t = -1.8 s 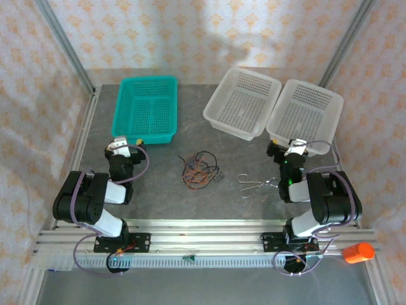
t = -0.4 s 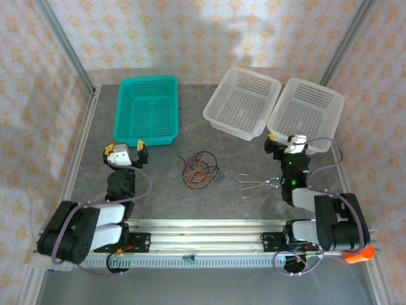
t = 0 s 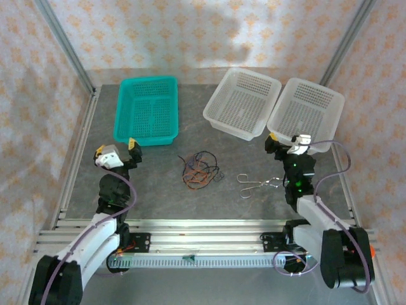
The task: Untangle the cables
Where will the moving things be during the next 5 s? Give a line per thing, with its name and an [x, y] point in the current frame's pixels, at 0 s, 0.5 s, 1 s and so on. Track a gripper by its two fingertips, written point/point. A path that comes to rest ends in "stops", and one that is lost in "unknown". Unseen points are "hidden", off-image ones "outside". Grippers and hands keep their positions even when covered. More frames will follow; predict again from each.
white plastic basket: [242, 103] [242, 103] [242, 103] [242, 103] [242, 103] [242, 103] [238, 104] [228, 107] [222, 109] [219, 111] [217, 112]
white plastic basket: [306, 115] [306, 115] [306, 115] [306, 115] [306, 115] [305, 115] [301, 113] [291, 109] [285, 107] [281, 106] [278, 105]
robot's left gripper: [106, 145]/[130, 139] [99, 140]/[119, 125] [141, 133]/[164, 125] [162, 125]/[185, 120] [160, 119]/[181, 112] [164, 118]/[184, 112] [165, 119]/[184, 114] [168, 120]/[184, 116] [170, 119]/[189, 114] [174, 116]/[193, 112] [179, 116]/[194, 115]
robot's right gripper: [273, 134]/[295, 136] [290, 120]/[308, 134] [264, 121]/[283, 131] [265, 116]/[284, 126] [264, 99]/[281, 108] [264, 104]/[278, 110] [266, 108]/[275, 110] [252, 108]/[259, 109] [250, 108]/[256, 108] [246, 109]/[252, 109] [243, 109]/[248, 109]

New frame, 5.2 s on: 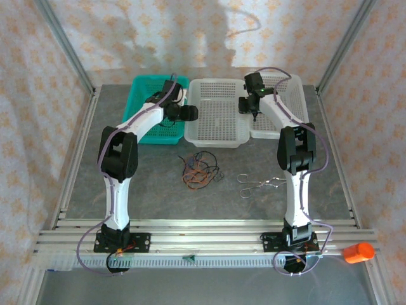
robot's left gripper: [183, 116]/[195, 116] [182, 113]/[194, 112] [178, 108]/[197, 107] [177, 123]/[198, 123] [176, 136]/[197, 135] [171, 132]/[192, 129] [171, 128]/[192, 124] [168, 125]/[189, 121] [183, 142]/[203, 141] [187, 165]/[205, 163] [203, 144]/[221, 142]
robot's right gripper: [242, 109]/[248, 110] [239, 106]/[248, 106] [241, 93]/[254, 95] [249, 130]/[258, 131] [241, 160]/[249, 161] [237, 154]/[244, 156] [238, 142]/[244, 144] [244, 130]/[252, 133] [262, 130]/[267, 132] [257, 139]/[260, 141] [265, 121]/[267, 121]

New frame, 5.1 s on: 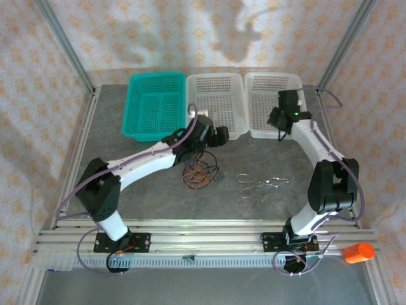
orange cable: [197, 175] [197, 175] [197, 175] [197, 175] [197, 175] [197, 175] [197, 175] [197, 175] [196, 175] [190, 173] [186, 173]
thick black cable: [200, 169] [200, 169] [200, 169] [200, 169] [200, 169] [200, 169] [200, 169] [200, 169] [199, 169] [193, 168] [190, 169]
robot's left gripper: [206, 134]/[224, 132] [202, 119]/[219, 116] [195, 116]/[213, 114] [192, 119]/[210, 117] [196, 109]/[217, 107] [179, 134]/[200, 135] [184, 168]/[205, 170] [197, 171]/[216, 176] [205, 167]/[219, 170] [200, 169]/[207, 169] [201, 170]/[204, 170]
robot's right gripper: [276, 120]/[278, 121] [281, 112]/[283, 113] [280, 116]/[282, 117] [280, 115]/[282, 116] [266, 110]/[269, 111] [240, 133]/[244, 134] [227, 169]/[231, 170] [245, 161]/[248, 163] [246, 165]/[248, 167] [237, 167]/[240, 169] [224, 169]/[229, 170]

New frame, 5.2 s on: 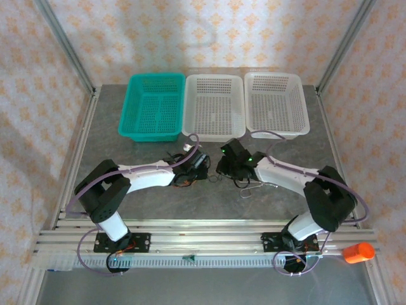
thin dark wire: [211, 177] [211, 177] [211, 177] [211, 177] [212, 175] [215, 169] [219, 161] [231, 150] [245, 139] [252, 132] [265, 123]
robot's left gripper: [201, 170]/[204, 170] [201, 171]/[204, 171] [201, 171]/[204, 170] [201, 171]/[204, 170] [200, 171]/[204, 170] [199, 171]/[205, 171] [199, 171]/[205, 170] [199, 171]/[204, 171] [198, 168]/[206, 168] [198, 145]/[211, 143] [194, 122]/[216, 120]
robot's right gripper: [220, 169]/[225, 171] [218, 172]/[222, 174] [218, 175]/[222, 177] [217, 176]/[221, 177] [219, 175]/[220, 175] [223, 157]/[223, 157] [227, 147]/[227, 147] [238, 133]/[238, 133] [259, 120]/[260, 120] [261, 111]/[262, 111] [277, 101]/[277, 101]

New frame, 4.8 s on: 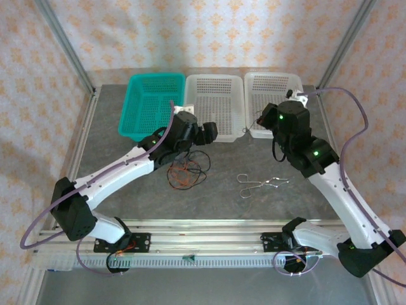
thin dark wire: [253, 125] [270, 115] [272, 113] [269, 119] hidden hidden [266, 123] stops
robot's left gripper: [193, 129]/[213, 127] [203, 114]/[224, 112] [209, 117]/[230, 115] [218, 123]/[237, 122] [217, 122]/[236, 121] [191, 130]/[211, 129] [177, 159]/[192, 157] [176, 163]/[183, 162] [179, 162]/[184, 162] stops
robot's right gripper: [270, 106]/[270, 107] [287, 92]/[287, 92] [288, 89]/[288, 89] [277, 107]/[277, 107] [271, 107]/[282, 113] [255, 104]/[268, 109] [226, 129]/[236, 132] [206, 160]/[213, 162] [202, 162]/[208, 164] [205, 164]/[211, 167] [206, 164]/[211, 167]

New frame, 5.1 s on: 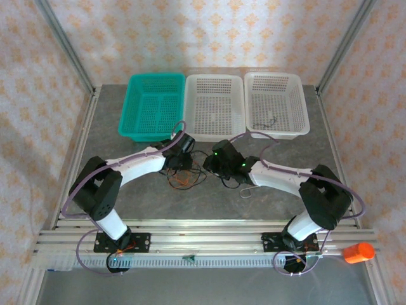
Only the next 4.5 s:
orange cable: [184, 173] [184, 173] [184, 173] [185, 172] [187, 169] [188, 166] [190, 165] [192, 167] stops
thick black cable: [189, 170] [189, 170] [189, 170] [190, 170] [192, 171] [194, 173] [195, 175] stops
thin blue wire: hidden hidden hidden hidden [192, 152] [195, 155] [199, 158] [201, 162] [202, 165] [203, 165]
robot's left gripper: [182, 163]/[187, 163] [181, 165]/[187, 165] [183, 165]/[186, 165] [184, 155]/[184, 155] [185, 141]/[185, 141] [195, 144]/[195, 144] [196, 147]/[196, 147] [197, 154]/[198, 154] [200, 163]/[200, 163] [201, 163]/[201, 164]
robot's right gripper: [206, 164]/[211, 167] [207, 165]/[212, 168] [208, 164]/[213, 167] [211, 157]/[218, 160] [212, 142]/[228, 146] [213, 144]/[228, 142] [204, 145]/[216, 140] [206, 145]/[221, 133] [205, 151]/[215, 134] [204, 154]/[210, 140]

